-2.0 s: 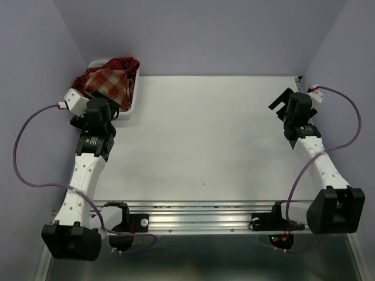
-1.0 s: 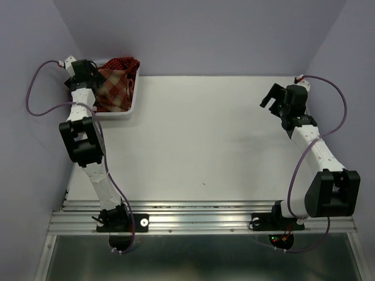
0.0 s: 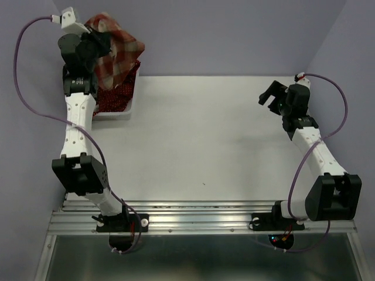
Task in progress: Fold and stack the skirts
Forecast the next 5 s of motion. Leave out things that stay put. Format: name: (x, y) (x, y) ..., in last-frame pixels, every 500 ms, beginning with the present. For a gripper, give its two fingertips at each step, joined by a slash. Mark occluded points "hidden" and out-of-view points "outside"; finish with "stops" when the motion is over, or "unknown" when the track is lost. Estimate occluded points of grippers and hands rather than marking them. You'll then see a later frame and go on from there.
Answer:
red and beige plaid skirt: (114, 52) (193, 77) (184, 131) (184, 131) (184, 131) (186, 132) (192, 133) (199, 134) (200, 135) (199, 122) (198, 105)
robot's left gripper: (109, 33)/(109, 33) (161, 59)/(170, 57) (151, 122)/(167, 115) (134, 139)/(150, 130) (127, 142)/(141, 130) (135, 143)/(149, 132) (151, 148)/(164, 139) (161, 158)/(174, 150) (176, 157)/(176, 157) (170, 93)/(170, 93) (146, 49)/(146, 49)
robot's right gripper: (262, 95)/(280, 104) (265, 97)/(283, 106) (251, 108)/(268, 114) (186, 142)/(201, 132) (173, 143)/(180, 137) (191, 139)/(191, 139) (214, 138)/(214, 138) (225, 134)/(225, 134) (226, 133)/(226, 133) (242, 102)/(242, 102) (262, 64)/(263, 64)

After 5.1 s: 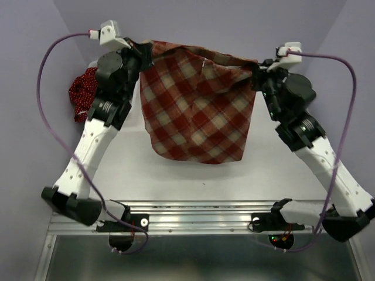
red and beige plaid skirt: (197, 102) (199, 66) (205, 89) (203, 130) (203, 130) (210, 127) stops
robot's left gripper: (148, 43)/(148, 43) (157, 20)/(157, 20) (168, 120)/(170, 119) (158, 124)/(174, 118) (167, 133)/(183, 129) (171, 139)/(186, 134) (179, 142)/(195, 138) (153, 128)/(169, 120) (148, 128)/(160, 121) (155, 122)/(155, 122) (152, 123)/(152, 123)
robot's right gripper: (255, 61)/(255, 61) (255, 27)/(255, 27) (246, 113)/(260, 112) (241, 124)/(260, 126) (217, 149)/(232, 151) (239, 133)/(255, 141) (238, 124)/(255, 124) (196, 152)/(211, 141) (195, 166)/(209, 153) (200, 174)/(210, 163) (206, 171)/(206, 171)

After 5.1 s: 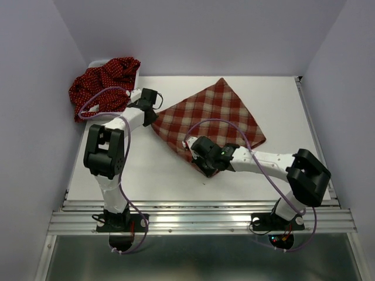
red and beige plaid skirt: (210, 125) (204, 122) (209, 119) (213, 116) (216, 114) (217, 115) (217, 115) (217, 115) (217, 115) (216, 115) (215, 119)
robot's left gripper: (149, 121)/(149, 121) (149, 97)/(149, 97) (173, 71)/(173, 71) (197, 68)/(197, 68) (205, 72)/(205, 72) (207, 79)/(207, 79) (202, 81)/(214, 76) (197, 73)/(212, 70) (169, 96)/(184, 92) (174, 95)/(185, 92) (175, 104)/(175, 104)
robot's right gripper: (203, 170)/(203, 170) (210, 155)/(210, 155) (224, 140)/(224, 140) (238, 135)/(238, 135) (243, 135)/(243, 135) (245, 136)/(245, 136) (242, 130)/(254, 131) (230, 127)/(247, 128) (227, 142)/(243, 143) (228, 141)/(244, 142) (236, 136)/(254, 140)

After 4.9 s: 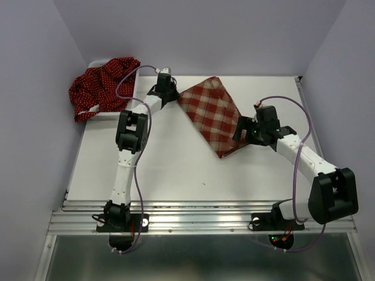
red and beige plaid skirt: (215, 116) (215, 129) (218, 138) (219, 140) (219, 140) (219, 140) (218, 140) (220, 137) (222, 134) (213, 136) (212, 138)
robot's left gripper: (179, 96)/(179, 96) (170, 134)/(170, 134) (175, 155)/(176, 154) (165, 156)/(181, 148) (163, 133)/(179, 128) (169, 139)/(182, 136) (175, 138)/(179, 137) (183, 136)/(183, 136) (189, 136)/(190, 136) stops
robot's right gripper: (233, 138)/(251, 141) (238, 128)/(257, 133) (238, 128)/(257, 133) (256, 127)/(274, 135) (257, 139)/(272, 148) (253, 144)/(268, 153) (256, 147)/(260, 150) (261, 141)/(263, 141) (253, 117)/(255, 117) (229, 119)/(231, 119) (210, 129)/(212, 128)

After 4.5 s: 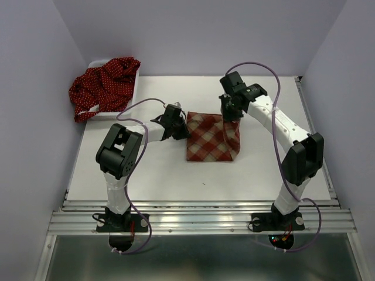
red and beige plaid skirt: (213, 136) (211, 138) (210, 139) (210, 139) (211, 139) (211, 139) (211, 139) (210, 139) (210, 139) (208, 138) (203, 138)
robot's left gripper: (190, 136)/(191, 136) (191, 136)/(192, 136) (192, 136)/(192, 136) (192, 136)/(192, 136) (189, 138)/(191, 136) (177, 131)/(189, 126) (189, 141)/(201, 139) (191, 147)/(191, 147) (190, 148)/(190, 148) (187, 145)/(187, 145) (183, 126)/(183, 126)
robot's right gripper: (225, 120)/(228, 120) (208, 129)/(210, 129) (199, 133)/(201, 133) (197, 137)/(199, 137) (189, 138)/(203, 135) (197, 116)/(214, 113) (204, 111)/(221, 107) (197, 117)/(213, 112) (192, 128)/(205, 125) (195, 126)/(207, 123) (203, 141)/(216, 142)

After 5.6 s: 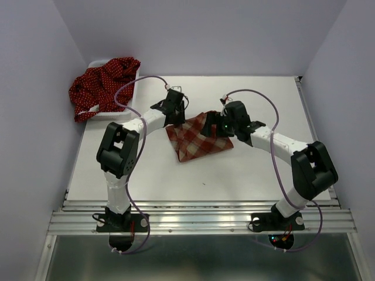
red and beige plaid skirt: (200, 136) (200, 136) (200, 135) (201, 134) (201, 134) (201, 134) (206, 131) (225, 120) (266, 98) (269, 94) (270, 92)
robot's left gripper: (174, 120)/(182, 120) (165, 122)/(182, 121) (158, 134)/(176, 131) (157, 136)/(175, 133) (157, 136)/(175, 132) (156, 135)/(174, 132) (156, 136)/(173, 133) (155, 120)/(172, 116) (152, 108)/(170, 104) stops
robot's right gripper: (200, 133)/(216, 133) (194, 118)/(210, 117) (193, 119)/(208, 118) (194, 114)/(209, 111) (215, 122)/(231, 116) (214, 133)/(228, 127) (217, 132)/(218, 131) (243, 118)/(244, 118) (284, 101)/(286, 101) (286, 97)/(287, 97) (283, 93)/(294, 92)

